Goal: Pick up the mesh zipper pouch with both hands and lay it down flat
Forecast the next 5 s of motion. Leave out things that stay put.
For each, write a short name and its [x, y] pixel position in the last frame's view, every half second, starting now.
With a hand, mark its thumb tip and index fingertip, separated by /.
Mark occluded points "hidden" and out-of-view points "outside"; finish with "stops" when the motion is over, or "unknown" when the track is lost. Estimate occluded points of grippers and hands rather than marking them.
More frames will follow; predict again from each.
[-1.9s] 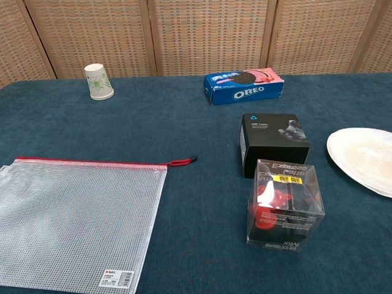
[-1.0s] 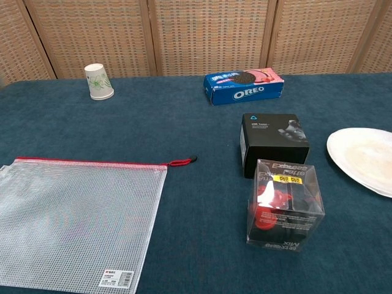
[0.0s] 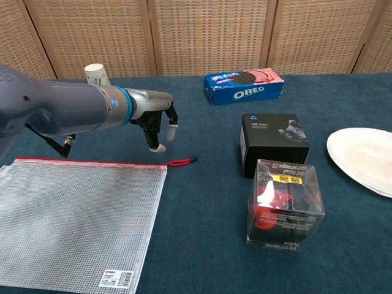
mesh pouch with red zipper: [69, 223] [69, 223] [69, 223] [69, 223] [69, 223] [74, 221] [94, 209] [128, 174] [153, 154] [161, 157] [162, 158]
left hand: [164, 149]/[170, 140] [177, 161]/[182, 152] [183, 166]/[187, 157] [183, 166]/[187, 159] [183, 167]/[184, 162] [186, 158]/[187, 153] [187, 122]/[189, 118] [197, 56]/[196, 50] [207, 18]/[205, 11] [217, 24]/[214, 18] [222, 28]/[219, 22]
right hand: outside outside outside outside outside outside outside outside [351, 51]/[332, 34] [269, 77]/[253, 61] [227, 79]/[224, 70]

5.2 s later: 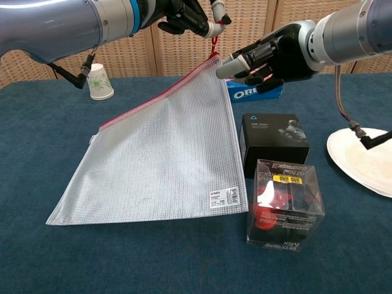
mesh pouch with red zipper: [162, 157] [163, 157] [163, 156] [164, 152] [166, 150] [165, 141] [174, 131] [185, 119] [194, 104] [198, 90] [197, 86]
left hand: [222, 28]/[219, 21] [221, 26]/[217, 20] [219, 25]/[215, 18] [218, 26]/[214, 19] [215, 29]/[211, 22] [211, 32]/[207, 26] [196, 32]/[193, 26] [170, 38]/[167, 31] [142, 47]/[139, 41] [100, 54]/[96, 48] [78, 54]/[74, 48]
right hand: [217, 74]/[218, 66] [205, 68]/[208, 62] [208, 66]/[210, 61] [213, 65]/[214, 60] [215, 63]/[217, 58] [216, 53]/[218, 49] [221, 40]/[223, 36] [229, 25]/[231, 21] [237, 5]/[240, 4] [251, 0]/[254, 0] [259, 0]/[260, 0]

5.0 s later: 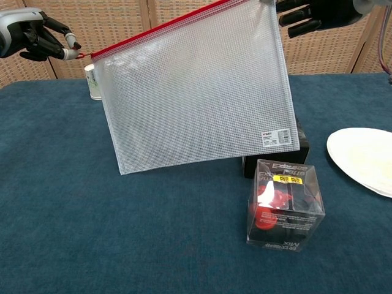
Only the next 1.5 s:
mesh pouch with red zipper: [197, 86] [192, 102] [167, 152] [167, 152]
left hand: [78, 54]/[74, 48] [82, 59]/[82, 50] [55, 46]/[36, 26] outside
right hand: [259, 0]/[260, 0] [257, 13]/[254, 10] [306, 32]/[323, 11] outside

